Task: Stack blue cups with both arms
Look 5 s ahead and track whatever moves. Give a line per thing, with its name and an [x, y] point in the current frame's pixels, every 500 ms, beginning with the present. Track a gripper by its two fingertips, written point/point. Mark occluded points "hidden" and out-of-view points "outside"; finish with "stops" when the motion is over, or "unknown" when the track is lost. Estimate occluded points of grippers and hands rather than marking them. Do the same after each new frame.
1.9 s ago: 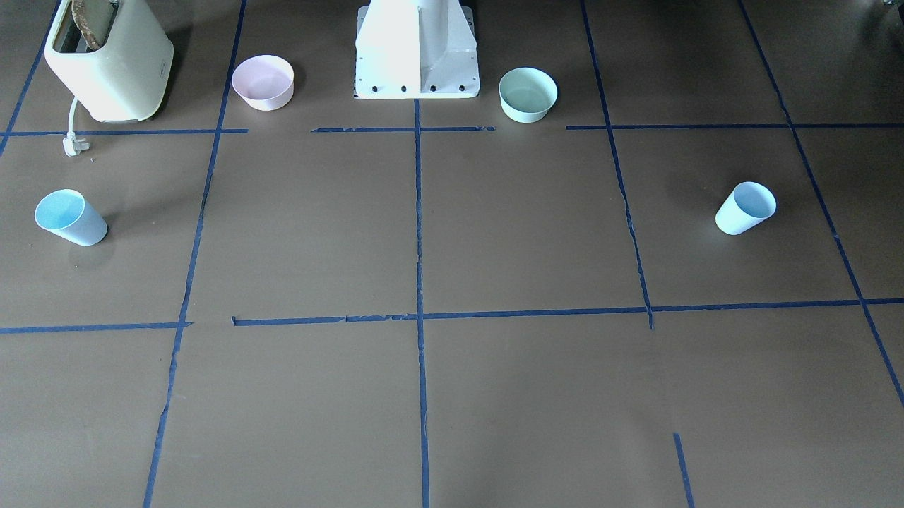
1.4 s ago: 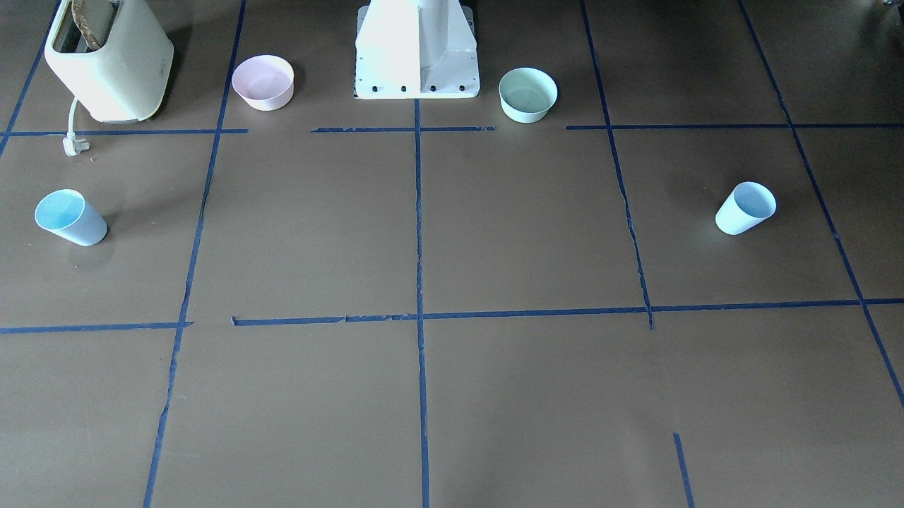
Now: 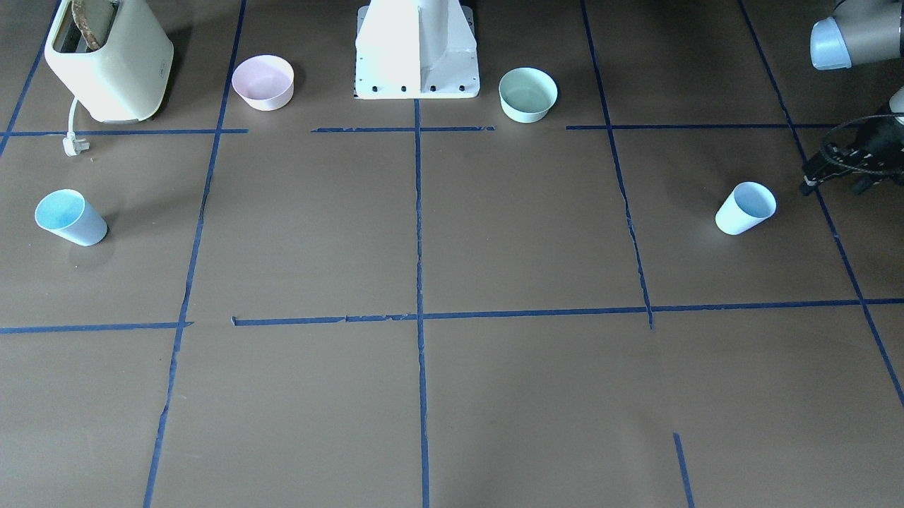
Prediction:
pale blue cup: [744, 207] [744, 207] [744, 207] [737, 207] [712, 206] [588, 210] [465, 214] [416, 216] stops
robot's left gripper: [853, 192]/[805, 192] [810, 205]/[766, 207] [780, 206]/[740, 207] [754, 212]/[746, 212] [711, 220]/[709, 220] [549, 226]/[547, 226] [446, 220]/[444, 220] [437, 217]/[430, 218] [463, 204]/[414, 207] [567, 197]/[515, 194] [808, 206]/[749, 194]

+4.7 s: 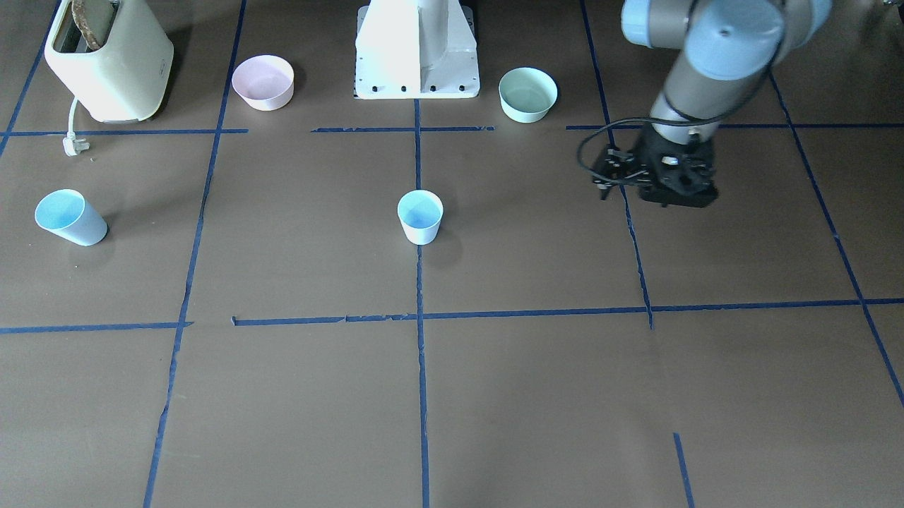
blue cup: [71, 217] [71, 217] [71, 217] [71, 217] [71, 217] [71, 217] [94, 219] [117, 220] [141, 221] [274, 193] [416, 161]
robot's left gripper: [663, 204]/[608, 196] outside/[865, 182] outside outside stops
robot's right gripper: outside outside outside outside [45, 203]/outside [68, 213]/[15, 219] [69, 219]/[40, 222] [74, 227]/[72, 227] [157, 228]/[155, 228] [309, 190]/[307, 190] [399, 162]/[397, 162]

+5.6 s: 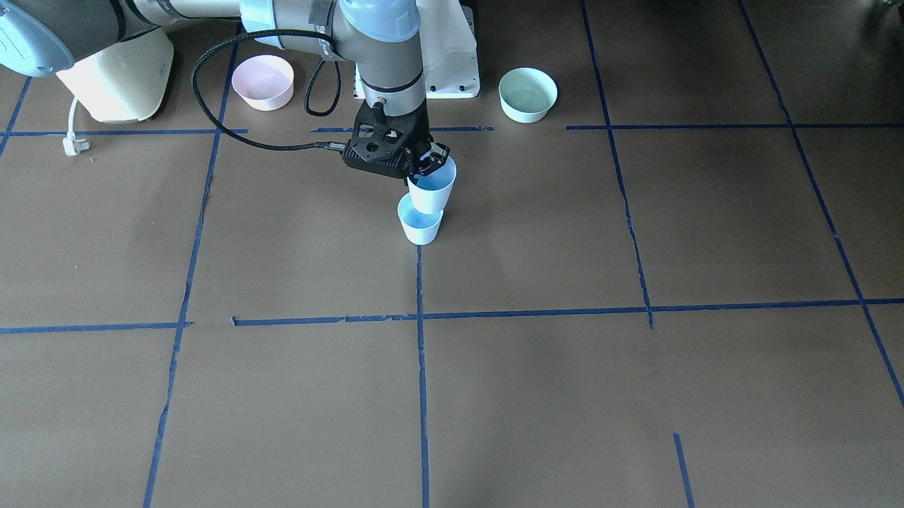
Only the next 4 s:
blue cup: [431, 183] [427, 190] [420, 212] stops
robot's right gripper: [412, 182]/[410, 182] [404, 187]/[401, 186] [418, 192]/[385, 184] [343, 215]/[288, 211] [103, 206]/[40, 216] outside outside outside outside

